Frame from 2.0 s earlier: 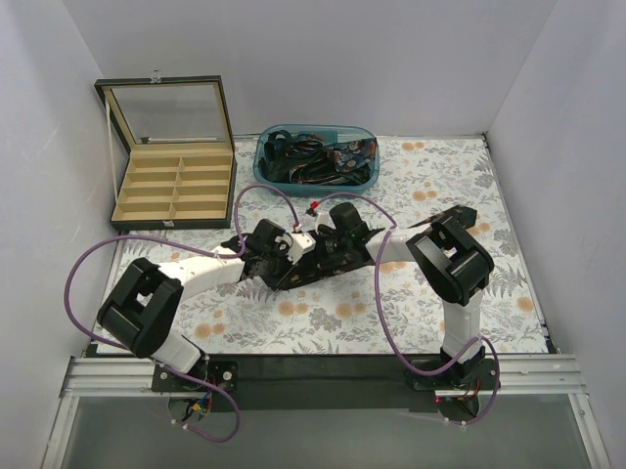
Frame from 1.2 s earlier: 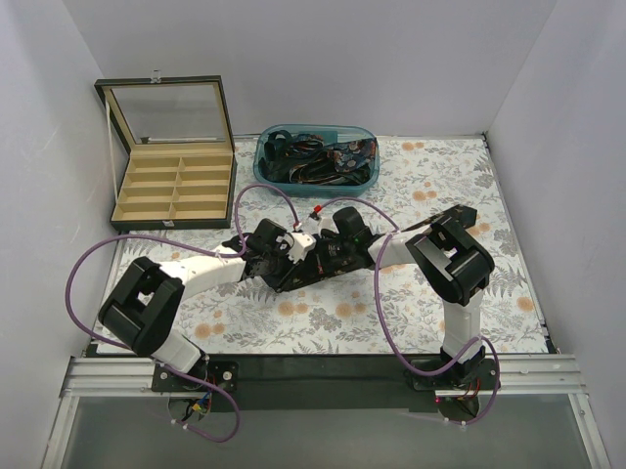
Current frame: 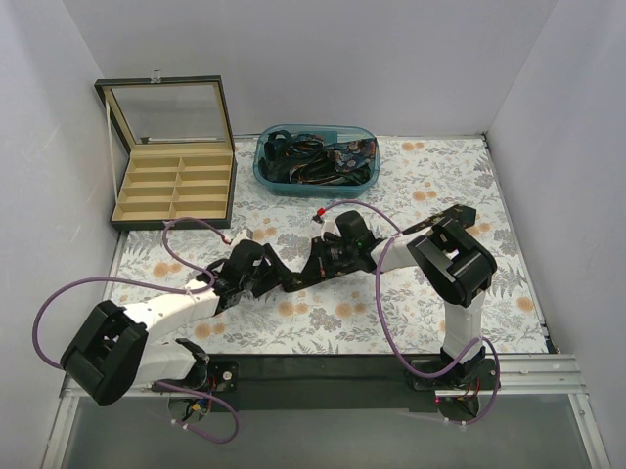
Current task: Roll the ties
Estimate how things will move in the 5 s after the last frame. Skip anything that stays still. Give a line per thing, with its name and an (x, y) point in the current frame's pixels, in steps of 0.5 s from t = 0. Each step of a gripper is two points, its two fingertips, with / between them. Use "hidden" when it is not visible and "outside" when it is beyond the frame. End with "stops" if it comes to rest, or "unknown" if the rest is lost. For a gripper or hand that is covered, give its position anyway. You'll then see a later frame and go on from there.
dark floral tie: (379, 250) (379, 250) (376, 251) (368, 252) (360, 253) (354, 255) stops
robot's left gripper: (276, 283)/(292, 273) (282, 284)/(292, 276) (285, 282)/(291, 278) (279, 264)/(285, 262) (262, 266)/(269, 266) (243, 264)/(250, 265) (247, 263)/(253, 265) (253, 264)/(267, 269) (263, 261)/(279, 264) (262, 266)/(276, 268) (267, 261)/(283, 262)
robot's right gripper: (299, 278)/(300, 277) (299, 278)/(300, 277) (300, 277)/(301, 277) (306, 265)/(314, 261) (319, 264)/(329, 259) (324, 260)/(334, 255) (326, 259)/(336, 254) (328, 261)/(338, 257) (325, 262)/(335, 258) stops

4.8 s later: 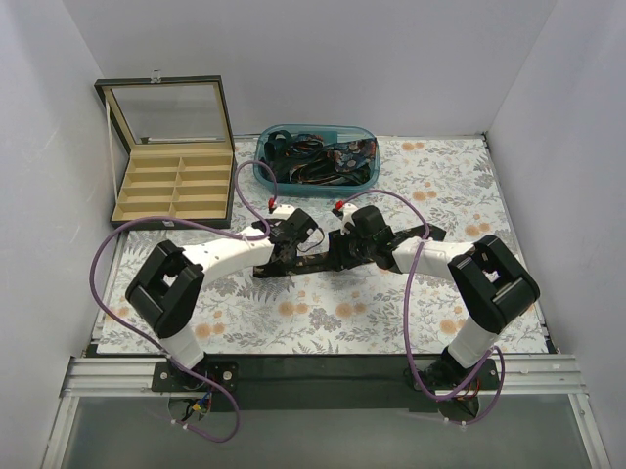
robot's left gripper: (266, 263)/(282, 264) (266, 260)/(283, 260) (262, 246)/(281, 244) (235, 261)/(253, 256) (243, 267)/(260, 262) (248, 266)/(264, 261) (241, 267)/(266, 257) (250, 271)/(271, 263) (254, 271)/(272, 266) (259, 268)/(273, 264) (264, 268)/(271, 266)
robot's right gripper: (324, 265)/(334, 261) (323, 263)/(332, 259) (314, 264)/(323, 260) (279, 266)/(291, 262) (266, 263)/(276, 262) (271, 263)/(275, 263) (273, 264)/(275, 264) stops

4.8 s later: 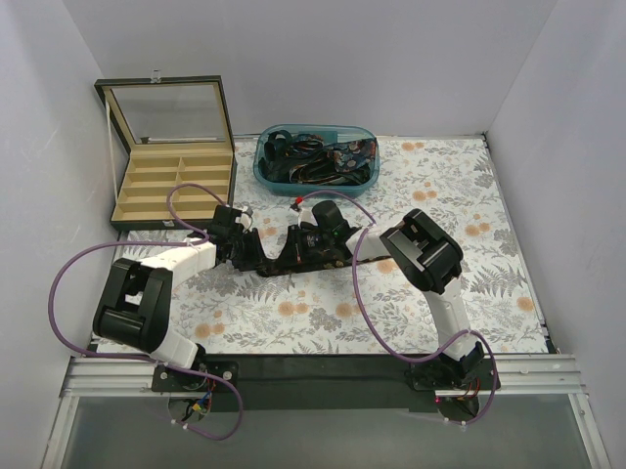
robot's left gripper: (264, 268)/(271, 266) (253, 266)/(260, 265) (240, 264)/(249, 264) (241, 257)/(249, 256) (248, 267)/(256, 266) (251, 269)/(259, 268) (251, 267)/(259, 265) (251, 263)/(258, 261) (252, 265)/(259, 262) (244, 267)/(252, 264) (237, 272)/(244, 269)
robot's right gripper: (275, 264)/(277, 264) (294, 252)/(303, 249) (316, 251)/(325, 247) (324, 253)/(332, 250) (314, 259)/(322, 248) (294, 266)/(298, 256) (297, 265)/(297, 262) (299, 264)/(300, 262) (303, 269)/(304, 267) (309, 269)/(313, 262) (345, 251)/(353, 247)

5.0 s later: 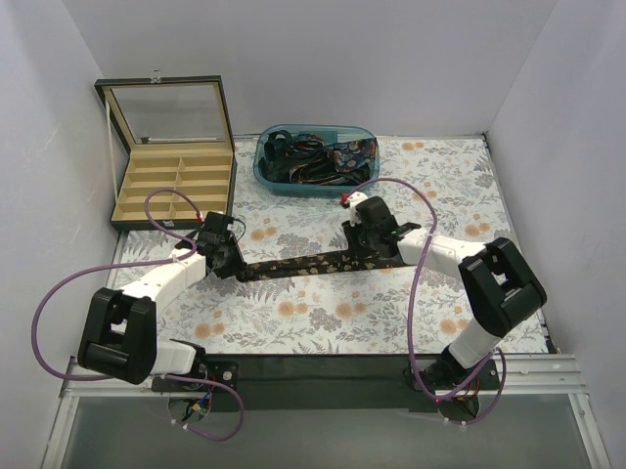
robot's left gripper: (237, 272)/(244, 269) (237, 272)/(245, 269) (237, 272)/(245, 269) (237, 272)/(245, 269) (237, 272)/(245, 269) (239, 272)/(246, 269) (238, 272)/(246, 269) (237, 270)/(245, 267) (240, 270)/(248, 268) (246, 269)/(254, 267) (245, 269)/(258, 265)
robot's right gripper: (349, 251)/(357, 247) (404, 239)/(413, 239) (406, 241)/(414, 243) (408, 243)/(410, 243) (415, 254)/(417, 255) (417, 256)/(426, 258) (353, 243)/(365, 240) (275, 263)/(281, 259) (257, 270)/(261, 267) stops

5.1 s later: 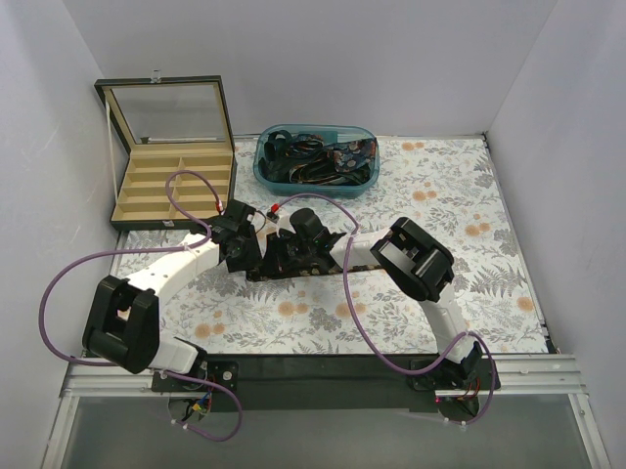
robot's left gripper: (246, 268)/(260, 264) (250, 267)/(259, 264) (252, 265)/(263, 263) (252, 264)/(265, 262) (254, 271)/(267, 269) (251, 270)/(260, 268) (243, 263)/(252, 261) (243, 264)/(251, 262) (249, 263)/(258, 263) (260, 263)/(275, 266) (270, 263)/(289, 265)
robot's right gripper: (257, 272)/(259, 270) (264, 270)/(267, 268) (276, 264)/(280, 262) (291, 254)/(295, 253) (292, 256)/(295, 254) (302, 259)/(306, 259) stops

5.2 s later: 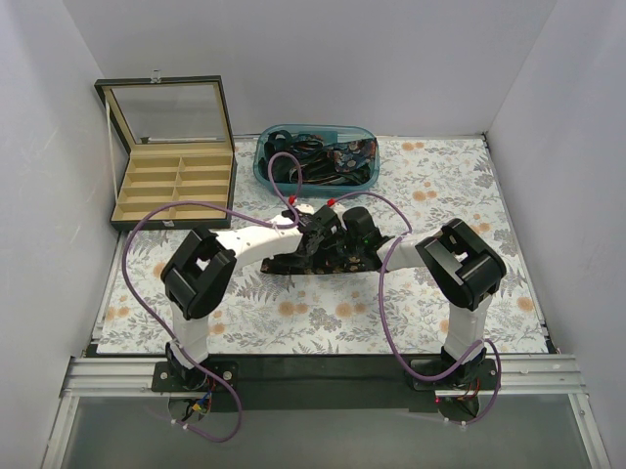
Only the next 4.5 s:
robot's left gripper: (275, 262)/(294, 265) (278, 249)/(298, 249) (241, 230)/(273, 224) (208, 250)/(241, 239) stops
robot's right gripper: (307, 261)/(311, 259) (308, 262)/(314, 259) (301, 260)/(317, 241) (275, 277)/(280, 245) (273, 281)/(276, 252) (271, 276)/(272, 263) (271, 278)/(272, 262) (274, 277)/(274, 265) (280, 280)/(280, 263) (296, 274)/(296, 261)

